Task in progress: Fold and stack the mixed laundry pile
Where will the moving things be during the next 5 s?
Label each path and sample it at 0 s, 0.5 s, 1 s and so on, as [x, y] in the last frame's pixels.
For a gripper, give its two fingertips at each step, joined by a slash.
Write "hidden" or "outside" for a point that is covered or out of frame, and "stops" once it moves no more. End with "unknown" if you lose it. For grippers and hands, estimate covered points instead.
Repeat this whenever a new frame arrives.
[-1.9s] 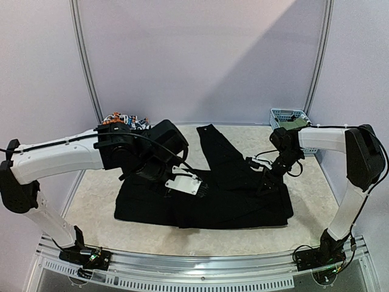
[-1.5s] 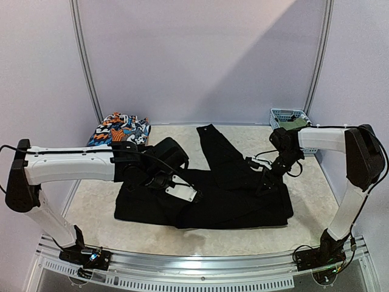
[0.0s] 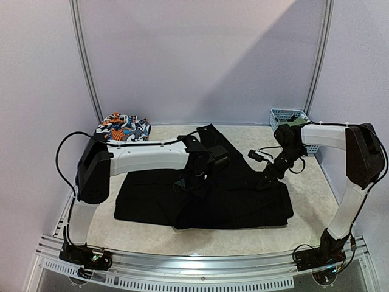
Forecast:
robot's left gripper: [190, 192]/[195, 195] [191, 196]/[196, 199] [176, 186]/[176, 186] [179, 172]/[180, 172] [160, 165]/[161, 166] [122, 184]/[134, 184] [177, 164]/[192, 168] [184, 195]/[189, 197] [140, 201]/[147, 201] [128, 204]/[141, 200] [132, 180]/[147, 176]
robot's right gripper: [258, 188]/[262, 181] [258, 189]/[261, 182] [258, 190]/[262, 183] [259, 192]/[262, 186] [258, 193]/[262, 186] [258, 194]/[262, 185] [258, 189]/[264, 179] [260, 182]/[269, 173] [260, 182]/[268, 173] [259, 185]/[267, 176] [259, 186]/[266, 178]

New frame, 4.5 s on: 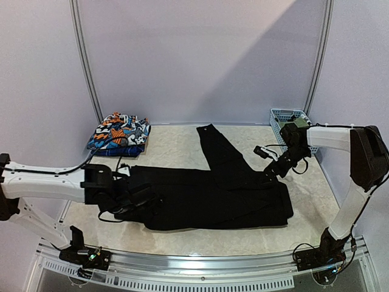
robot's left gripper: [131, 203]/[144, 199] [128, 184]/[143, 180] [169, 186]/[181, 186] [143, 205]/[153, 205] [120, 208]/[133, 206] [129, 212]/[137, 210] [126, 210]/[132, 209] [132, 209]/[135, 209] [132, 206]/[138, 205] [132, 207]/[138, 206] [138, 205]/[138, 205]

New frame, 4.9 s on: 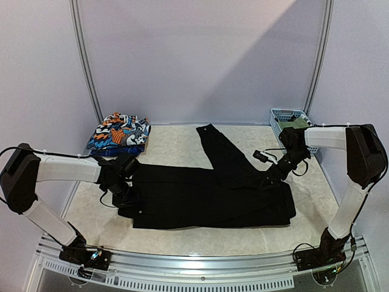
robot's left gripper: [137, 206]/[138, 206] [137, 185]/[137, 185] [135, 182]/[135, 182] [137, 175]/[137, 175] [137, 180]/[142, 181] [132, 201]/[141, 199] [140, 198]/[147, 195] [133, 194]/[140, 191] [139, 199]/[144, 197] [143, 193]/[143, 193] [133, 201]/[133, 201]
robot's right gripper: [260, 189]/[266, 181] [260, 189]/[266, 182] [261, 189]/[267, 182] [261, 189]/[267, 181] [260, 188]/[267, 180] [241, 153]/[248, 144] [213, 185]/[218, 178] [211, 195]/[216, 187] [207, 192]/[211, 187] stops

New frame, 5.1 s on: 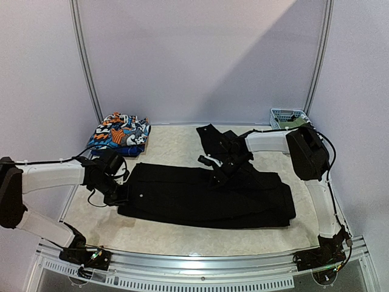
robot's left gripper: [133, 204]/[133, 204] [130, 211]/[130, 211] [126, 202]/[131, 201] [137, 177]/[142, 176] [168, 154]/[176, 153] [178, 158]/[185, 156] [159, 178]/[167, 177] [141, 191]/[148, 191] [137, 201]/[143, 201] [136, 205]/[141, 205] [138, 212]/[142, 211]
robot's right gripper: [209, 189]/[210, 188] [211, 187]/[212, 187] [209, 186]/[214, 183] [228, 153]/[239, 145] [242, 139]/[253, 135] [234, 148]/[244, 148] [231, 147]/[242, 148] [257, 149]/[267, 141] [258, 203]/[258, 194] [262, 211]/[262, 203] [261, 215]/[260, 206]

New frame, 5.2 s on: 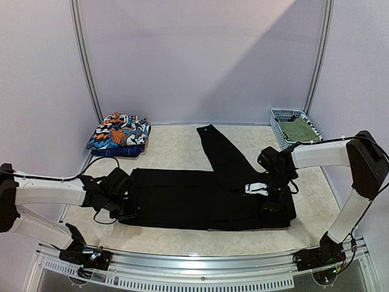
black long-sleeved shirt: [210, 193] [209, 197] [210, 198] [210, 198] [210, 198] [210, 198] [210, 198] [210, 199] [209, 202] [208, 204] [206, 205]
robot's left gripper: [134, 217]/[139, 216] [121, 225]/[126, 224] [155, 142]/[166, 142] [187, 137]/[196, 133] [196, 143]/[203, 138] [205, 140]/[205, 140] [210, 135]/[210, 135] [230, 123]/[230, 123] [241, 141]/[241, 141] [244, 160]/[244, 160] [206, 199]/[206, 199]
robot's right gripper: [262, 217]/[261, 208] [265, 222]/[264, 212] [262, 182]/[268, 160] [264, 163]/[276, 153] [264, 170]/[274, 160] [262, 171]/[273, 162] [260, 152]/[269, 145] [260, 134]/[266, 133] [265, 156]/[267, 158] [260, 165]/[258, 171] [263, 160]/[261, 165]

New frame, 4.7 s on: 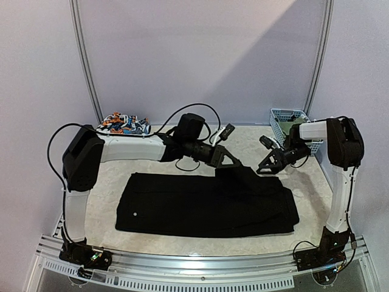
robot's left gripper: [239, 165]/[239, 165] [195, 203]/[195, 203] [174, 173]/[174, 173] [163, 164]/[170, 167] [192, 182]/[203, 186] [186, 194]/[195, 199] [188, 197]/[193, 200] [199, 186]/[199, 186] [203, 148]/[203, 148] [165, 169]/[167, 170] [131, 177]/[147, 178]
robot's right gripper: [260, 167]/[257, 172] [264, 159]/[263, 163] [267, 167]/[269, 168] [265, 172]/[268, 170] [263, 178]/[268, 172] stops

